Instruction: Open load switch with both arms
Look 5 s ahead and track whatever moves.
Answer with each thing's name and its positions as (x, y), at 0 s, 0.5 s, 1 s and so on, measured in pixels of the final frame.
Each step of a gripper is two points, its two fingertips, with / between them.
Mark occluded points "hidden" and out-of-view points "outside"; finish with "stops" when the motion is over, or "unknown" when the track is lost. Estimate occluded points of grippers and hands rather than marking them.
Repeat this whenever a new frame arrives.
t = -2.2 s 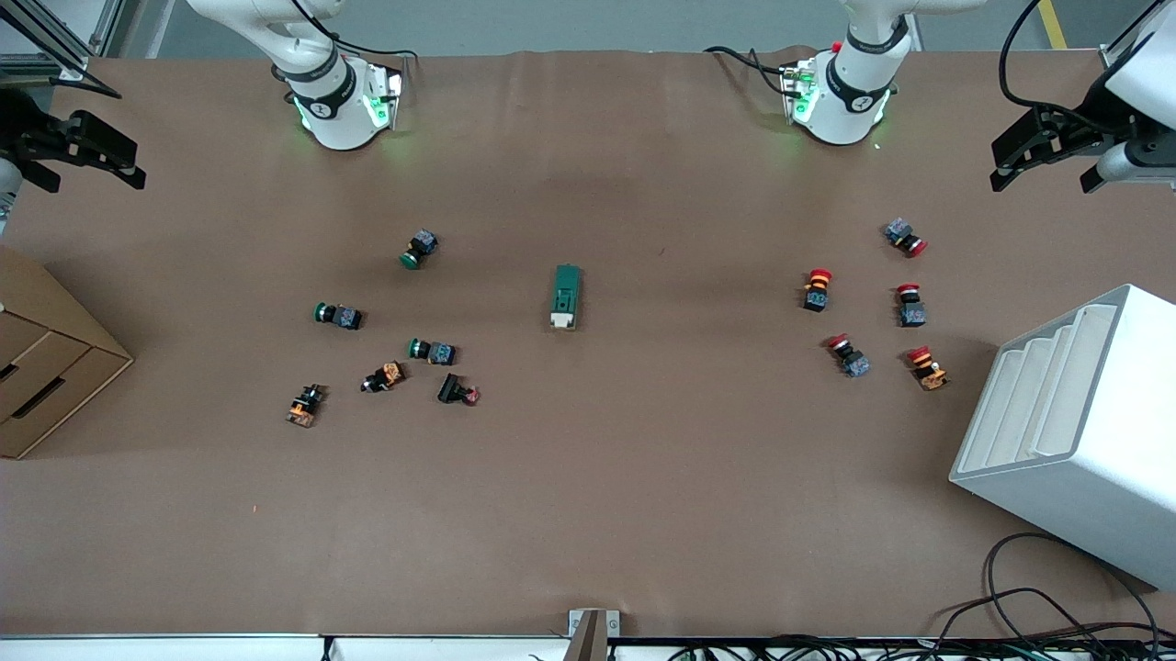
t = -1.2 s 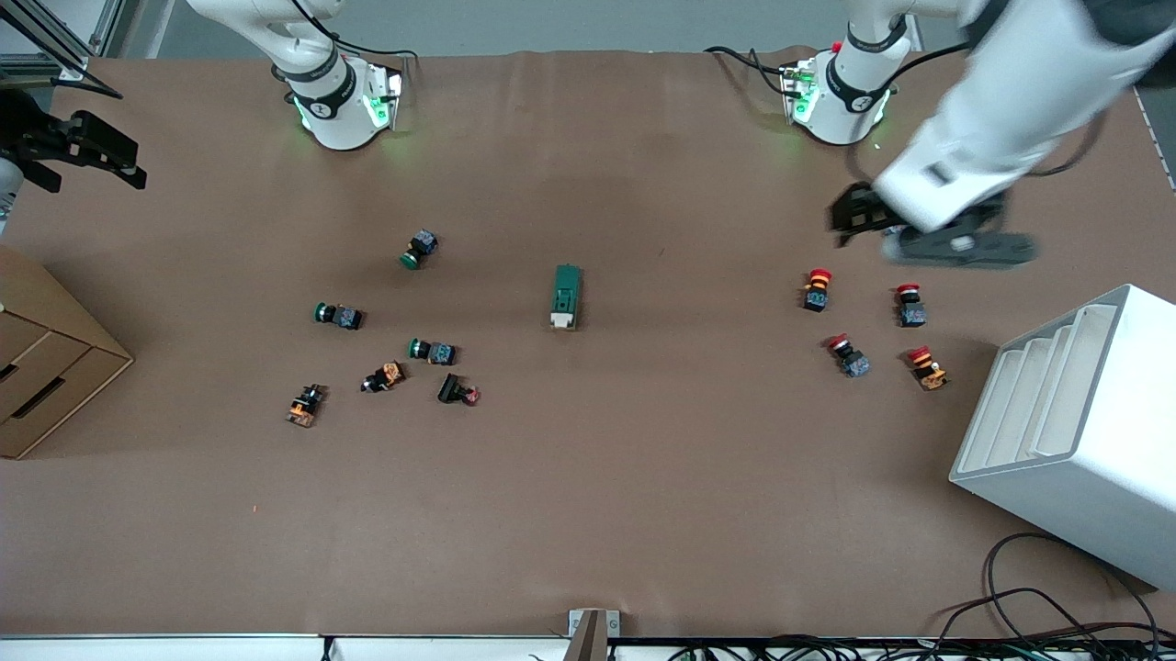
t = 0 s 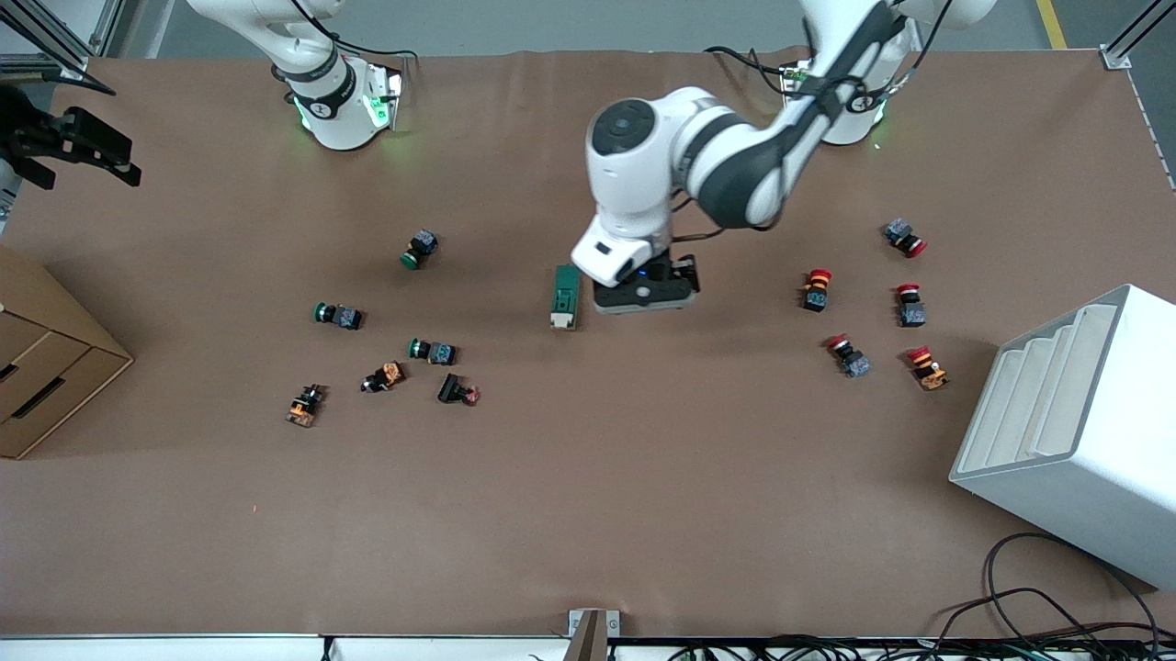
robot's left gripper: (621, 310)/(677, 304) (566, 300)/(614, 293) (541, 284)/(586, 279) (551, 274)/(594, 273) (546, 261)/(589, 263) stops
robot's right gripper: (56, 183)/(136, 179) (94, 234)/(167, 231) (128, 287)/(195, 285) (197, 288)/(258, 297) (307, 288)/(362, 311) (427, 284)/(465, 325) (512, 298)/(529, 347) (544, 297)/(555, 344) (549, 291)/(559, 337) (546, 276)/(557, 322) (546, 262)/(558, 308)

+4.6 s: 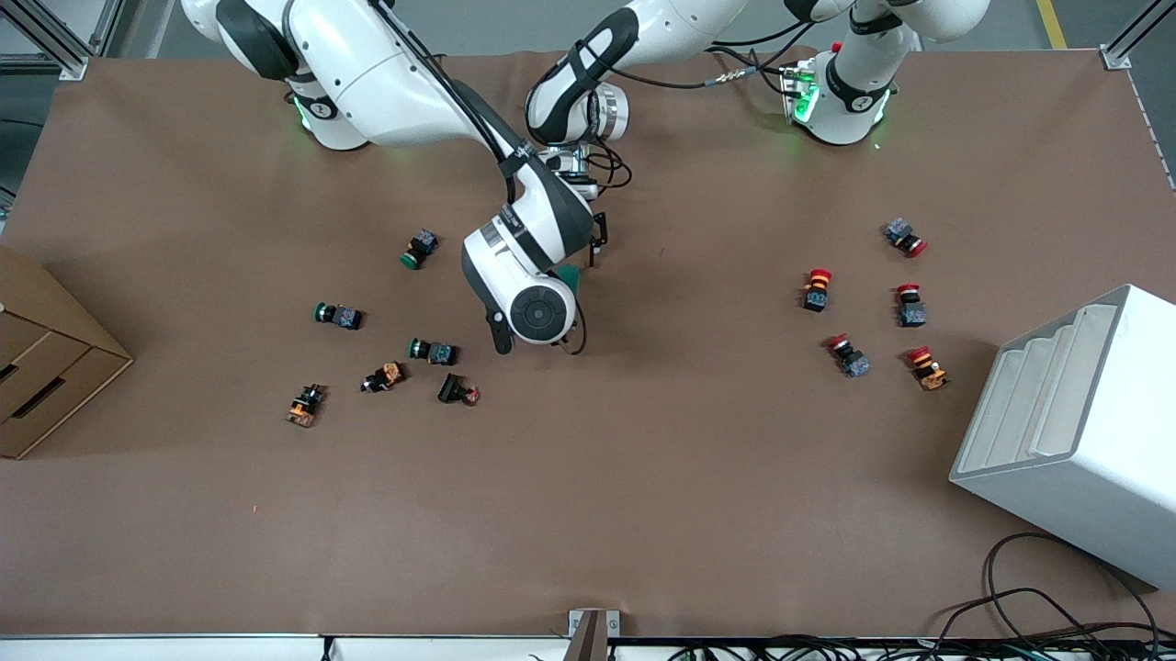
robot's left gripper: (547, 265)/(591, 266) (547, 265)/(591, 266) (547, 265)/(591, 266) (547, 265)/(591, 266) (547, 265)/(591, 266) (547, 265)/(591, 266) (548, 265)/(591, 266) (548, 265)/(591, 266) (547, 265)/(590, 266) (538, 260)/(582, 258) (523, 251)/(574, 246)
robot's right gripper: (546, 275)/(557, 321) (545, 261)/(557, 308) (541, 250)/(556, 295) (544, 242)/(562, 287) (542, 235)/(562, 278) (541, 233)/(561, 275) (542, 234)/(562, 275) (518, 261)/(545, 302) (436, 299)/(479, 334) (268, 320)/(330, 334) (122, 314)/(190, 319)

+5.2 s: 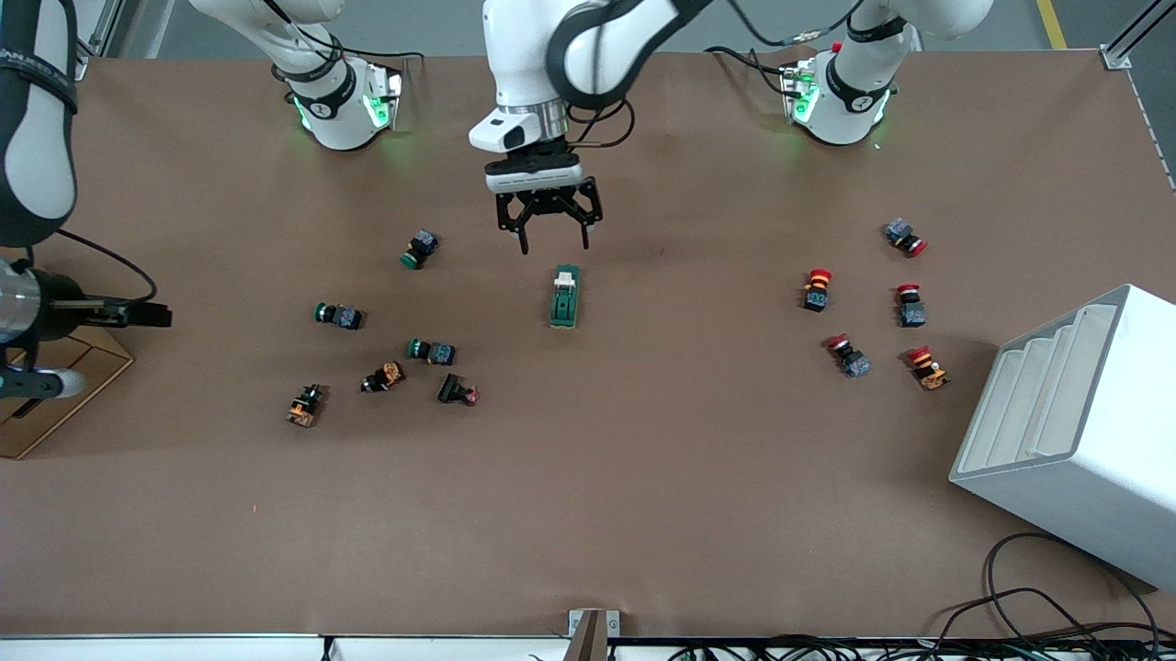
robot's left gripper: (528, 253)/(584, 248) (545, 254)/(606, 249) (590, 266)/(657, 261) (611, 274)/(680, 269) (644, 288)/(716, 285) (751, 300)/(831, 301) (883, 267)/(968, 272) (955, 202)/(1043, 207) (985, 177)/(1072, 181) (984, 179)/(1071, 184) (972, 194)/(1056, 200)
robot's right gripper: (96, 315)/(166, 318) (48, 318)/(122, 321) (78, 319)/(152, 317) (69, 286)/(143, 285) (63, 285)/(136, 286) (43, 265)/(119, 265) (34, 231)/(112, 232) (20, 201)/(100, 202) (27, 202)/(105, 203) (30, 202)/(108, 202) (38, 202)/(116, 203)

